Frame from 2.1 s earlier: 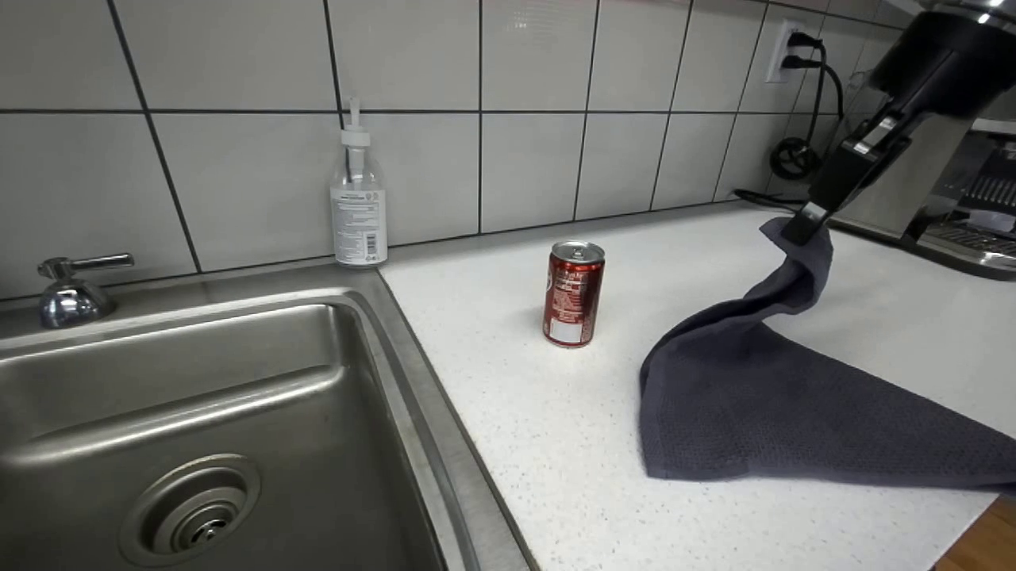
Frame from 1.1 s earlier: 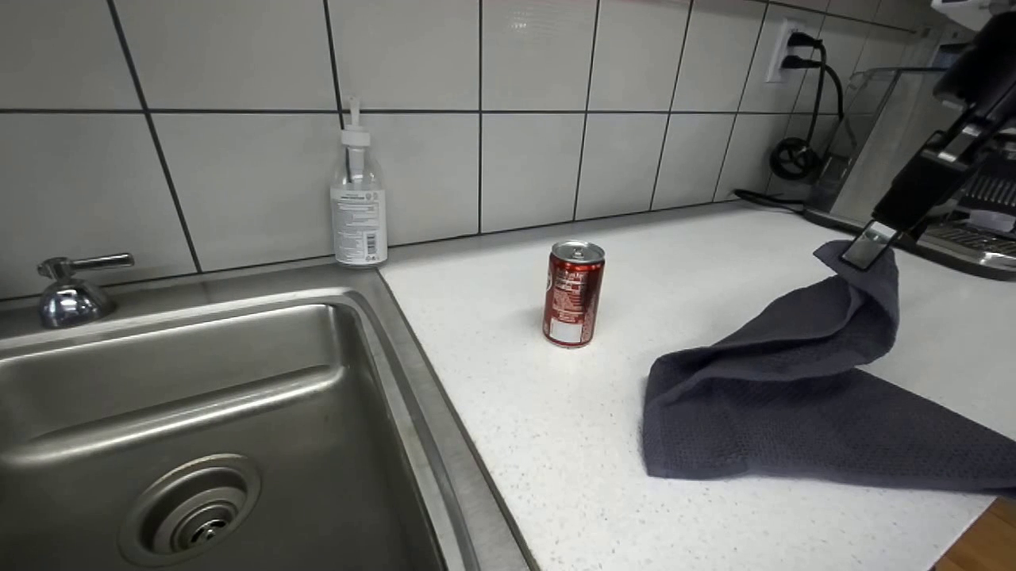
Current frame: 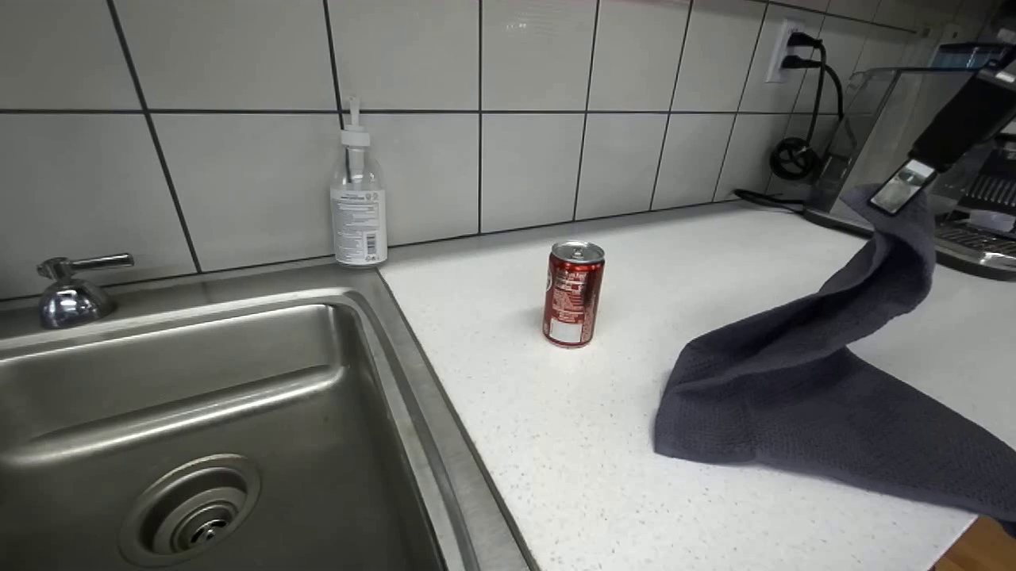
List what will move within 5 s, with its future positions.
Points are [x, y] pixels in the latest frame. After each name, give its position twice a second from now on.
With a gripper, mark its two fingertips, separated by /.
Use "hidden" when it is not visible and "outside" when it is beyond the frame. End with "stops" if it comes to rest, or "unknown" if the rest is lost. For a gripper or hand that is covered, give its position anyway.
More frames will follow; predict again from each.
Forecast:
dark grey towel: [827, 385] [821, 386] [814, 387] [807, 384] [803, 376] [800, 369] [800, 361] [794, 356] [784, 347] [767, 332] [746, 319]
gripper: [881, 209]/[881, 209] [879, 207]/[879, 207] [851, 209]/[851, 209] [807, 205]/[807, 205] [787, 188]/[786, 188] [781, 176]/[780, 176] [774, 160]/[773, 160] [749, 159]/[748, 159] [718, 160]/[717, 160] [697, 152]/[695, 152] [685, 144]/[684, 143]

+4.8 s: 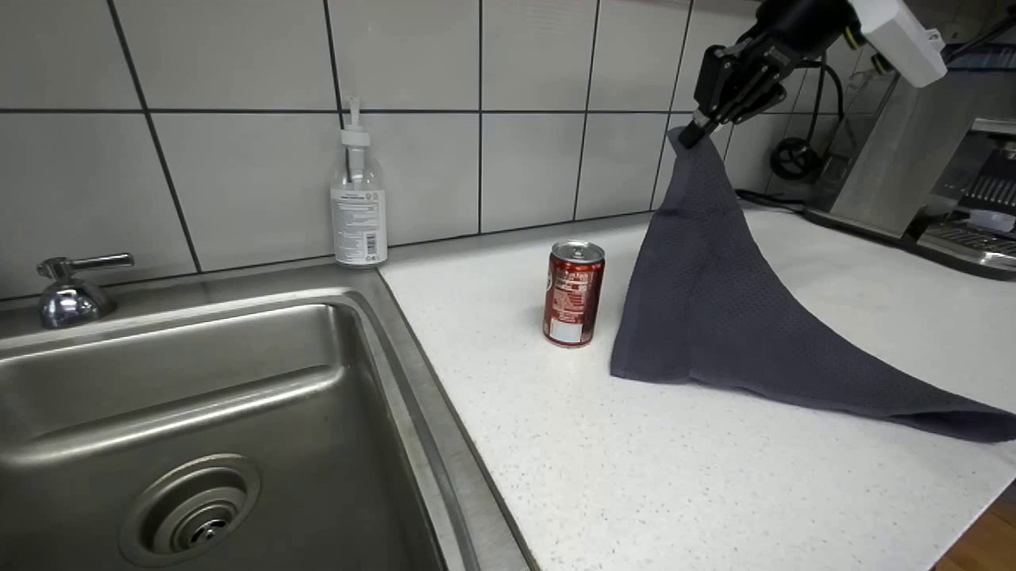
dark grey towel: [746, 319] [745, 319] [745, 319] [746, 324] [752, 331] [760, 337] [776, 346] [793, 349] [807, 349] [821, 349] [825, 357]
gripper: [687, 145]/[686, 145] [685, 144]/[684, 144] [696, 141]/[695, 141] [721, 154]/[719, 154] [754, 165]/[753, 165] [786, 181]/[786, 181] [816, 219]/[816, 220] [847, 254]/[847, 255] [876, 240]/[877, 241] [910, 262]/[911, 263] [922, 302]/[923, 303]

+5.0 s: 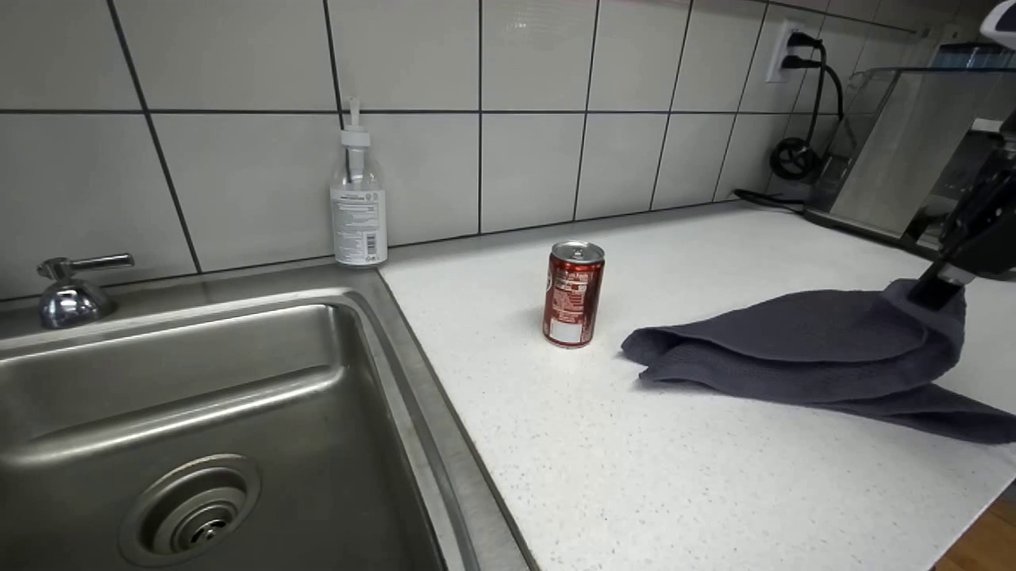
gripper: [922, 302]/[923, 303] [925, 322]/[926, 323] [923, 307]/[936, 327] [927, 278]/[952, 314] [938, 282]/[969, 317] [986, 275]/outside outside outside outside outside outside

